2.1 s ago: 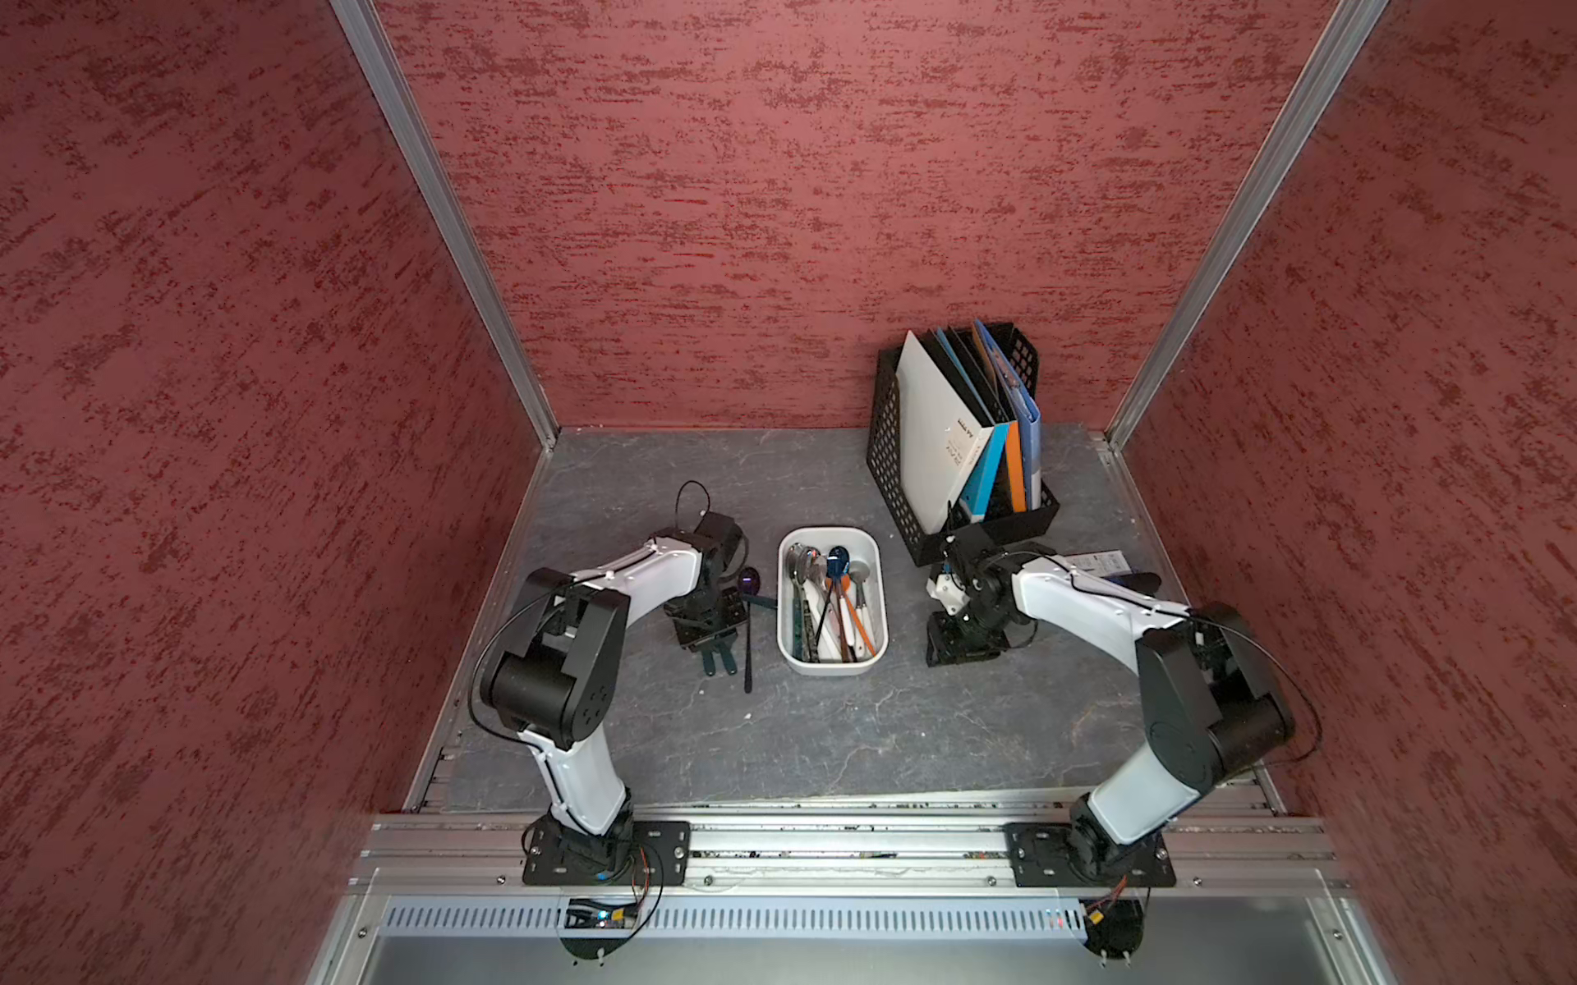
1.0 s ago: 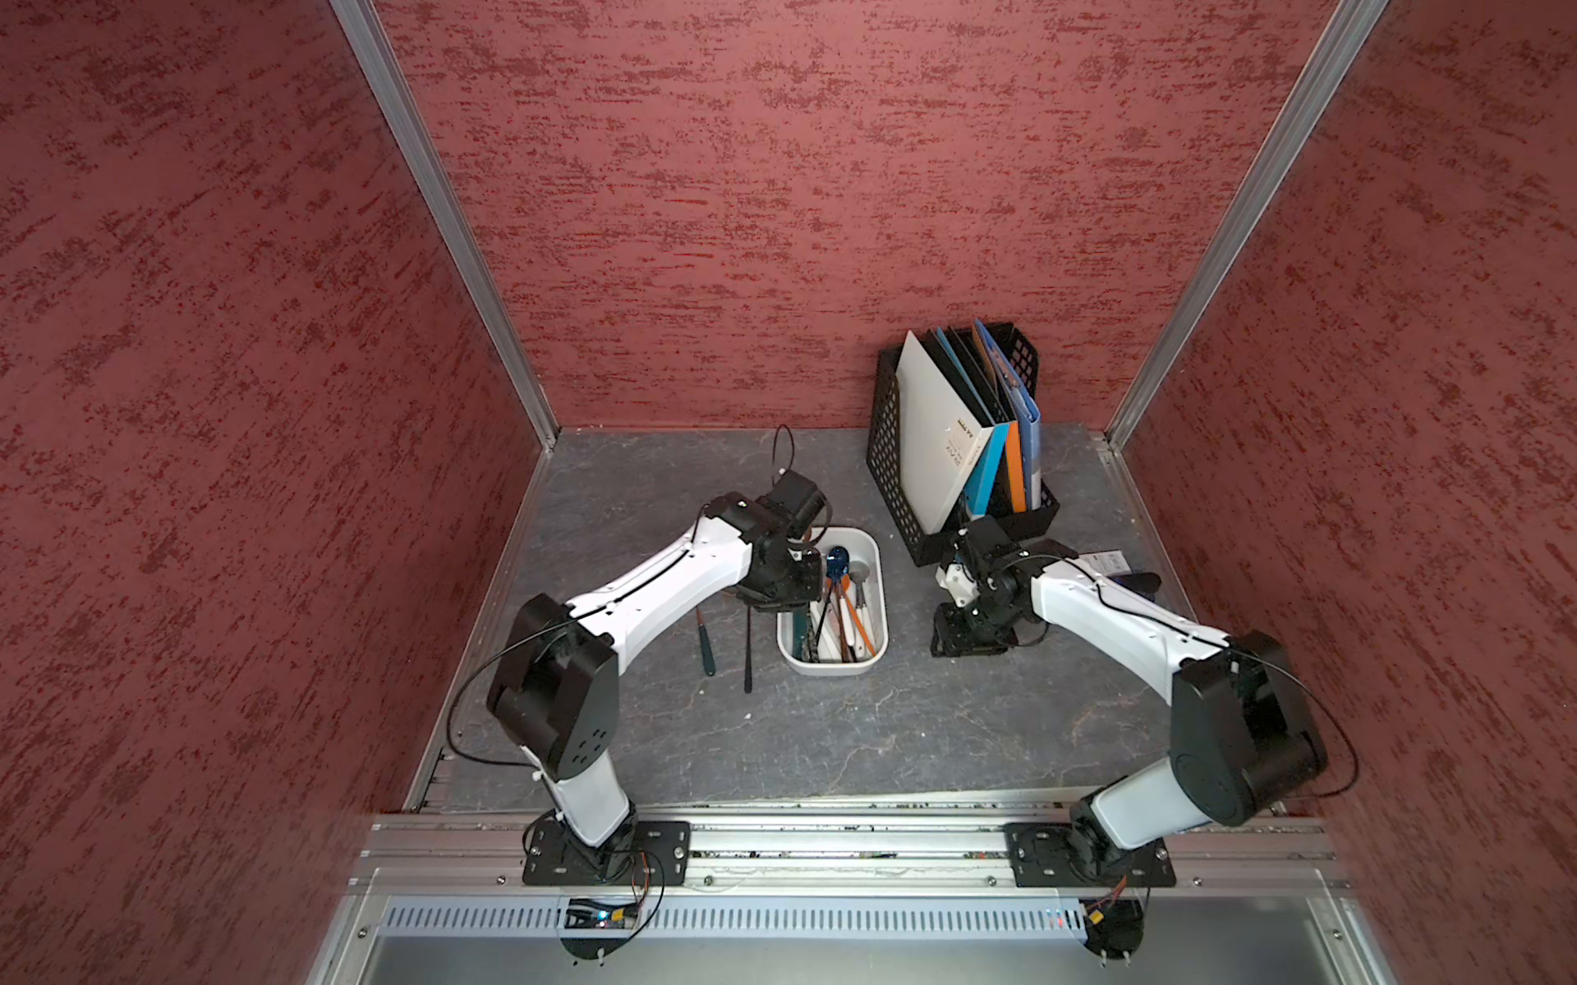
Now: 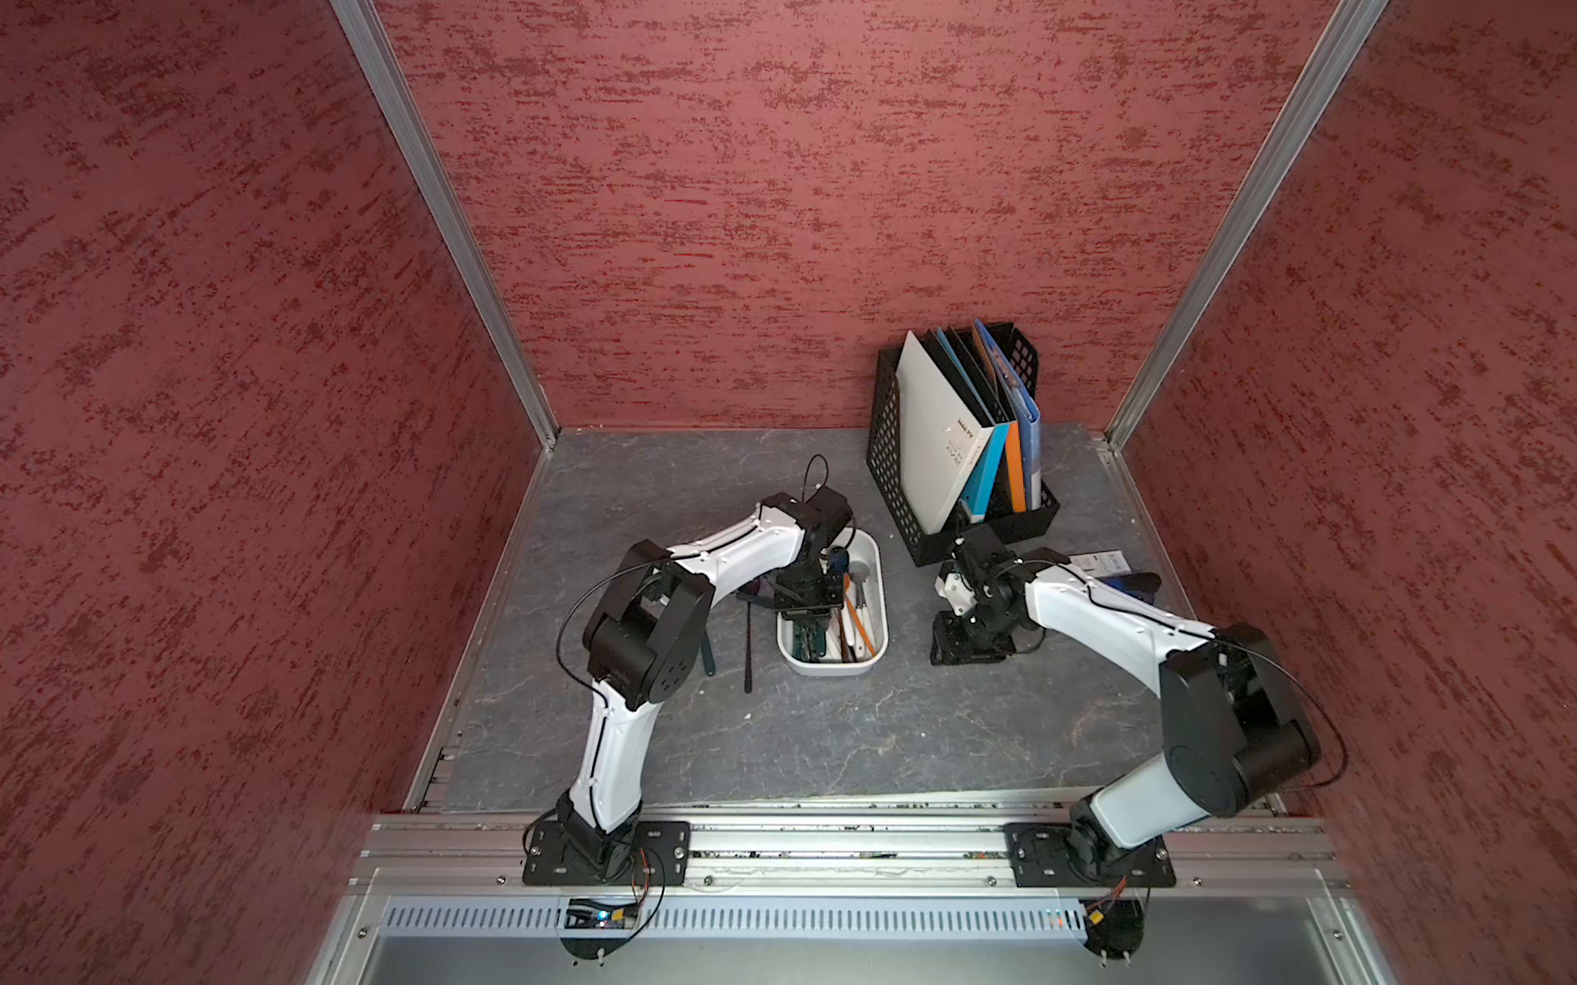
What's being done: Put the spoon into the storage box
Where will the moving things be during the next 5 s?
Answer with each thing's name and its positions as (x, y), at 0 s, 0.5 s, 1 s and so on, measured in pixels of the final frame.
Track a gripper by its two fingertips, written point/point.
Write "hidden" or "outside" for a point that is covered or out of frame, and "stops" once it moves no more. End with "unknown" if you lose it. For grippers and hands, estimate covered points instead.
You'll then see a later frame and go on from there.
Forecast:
gold spoon with teal handle: (732, 593) (732, 593) (732, 593) (732, 593) (732, 593) (732, 593) (733, 596) (736, 599) (743, 598) (771, 597) (799, 602)
robot's left gripper: (818, 626)/(826, 625) (811, 617)/(834, 615) (725, 598)/(751, 589) (725, 605)/(744, 588) (743, 590)/(759, 573) (745, 601)/(759, 586) (741, 608)/(753, 595) (744, 605)/(750, 600) (738, 598)/(744, 592) (748, 587)/(755, 583) (814, 609)/(821, 607)
robot's right gripper: (933, 661)/(959, 660) (932, 663)/(958, 661) (931, 663)/(957, 662) (931, 666)/(956, 664) (929, 673)/(954, 670) (930, 673)/(955, 670) (931, 673)/(956, 669) (931, 673)/(956, 669) (932, 669)/(957, 666) (936, 658)/(961, 656) (927, 622)/(953, 622)

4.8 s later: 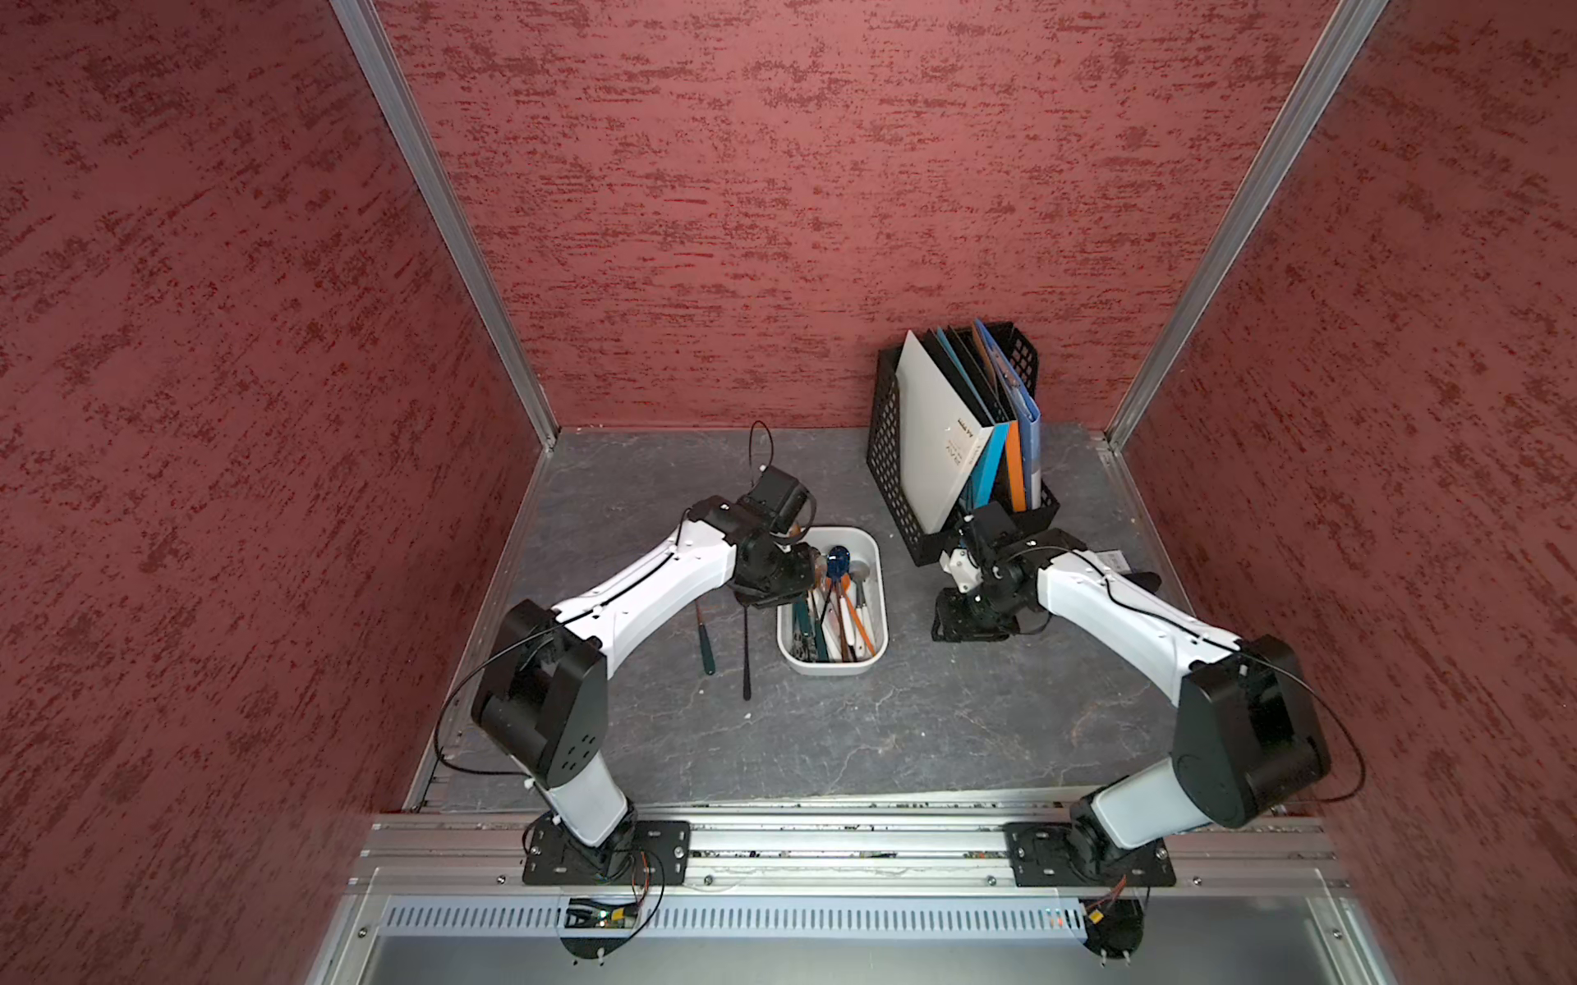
gold spoon with teal handle: (788, 596) (816, 611) stops
gold spoon with teal handle: (700, 625) (700, 625) (700, 625) (700, 625) (700, 625) (697, 627) (695, 628) (704, 609) (761, 583) (792, 601) (807, 613)
robot's left gripper: (798, 596)/(805, 595) (823, 615)/(831, 615) (818, 623)/(837, 622) (768, 600)/(796, 594) (690, 643)/(718, 631) (693, 660)/(716, 651) (698, 657)/(706, 654) (701, 642)/(709, 639) (766, 605)/(774, 603) (807, 628)/(815, 628) (809, 633)/(821, 633)
robot's right gripper: (935, 636)/(961, 636) (913, 607)/(939, 609) (900, 608)/(925, 610) (891, 606)/(917, 607) (866, 595)/(891, 594) (864, 603)/(889, 601) (864, 603)/(889, 601) (867, 596)/(892, 593) (882, 603)/(908, 600) (892, 612)/(918, 609) (894, 616)/(920, 614)

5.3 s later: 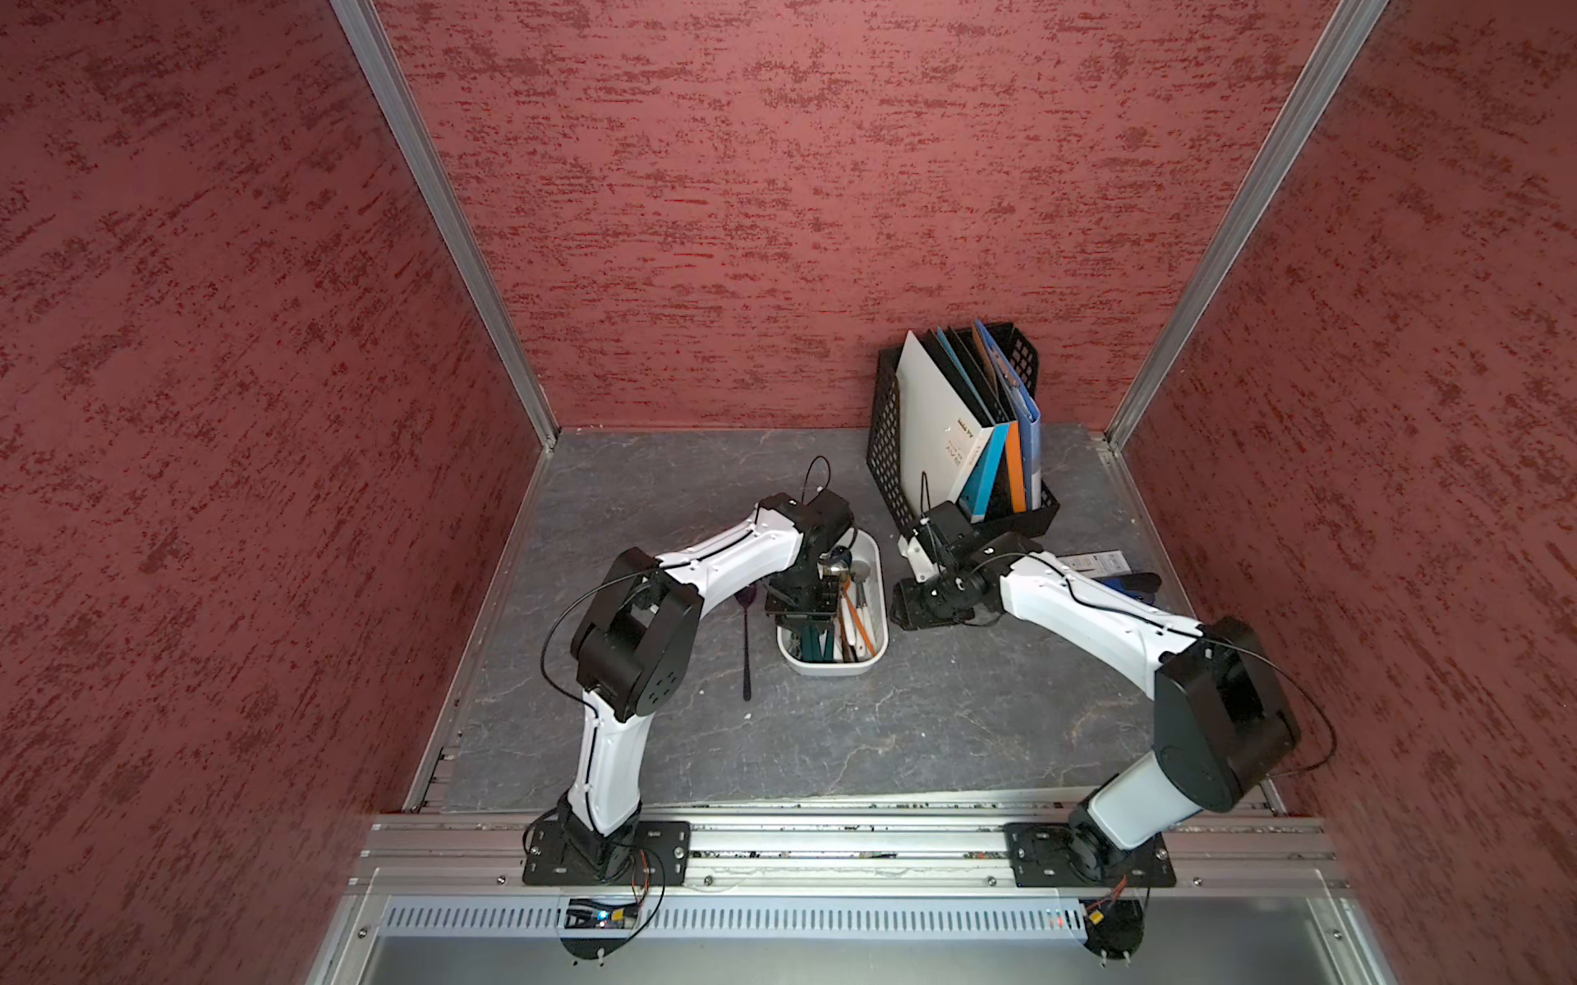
dark purple spoon: (747, 635) (747, 635) (747, 635) (747, 635) (746, 635) (744, 627) (767, 591) (810, 596) (820, 603) stops
robot's left gripper: (800, 629)/(822, 630) (720, 595)/(747, 590) (730, 626)/(756, 622) (737, 630)/(752, 629) (747, 629)/(749, 629) (738, 621)/(740, 621) (768, 573)/(770, 573) (817, 595)/(819, 595) (825, 597)/(826, 596) (809, 598)/(834, 592) (702, 571)/(765, 566)
robot's right gripper: (893, 617)/(920, 614) (893, 622)/(919, 619) (894, 622)/(920, 618) (894, 624)/(921, 620) (895, 625)/(921, 621) (896, 623)/(923, 618) (897, 617)/(924, 613) (898, 615)/(925, 611) (898, 615)/(925, 611) (903, 612)/(932, 606) (965, 577)/(1026, 564)

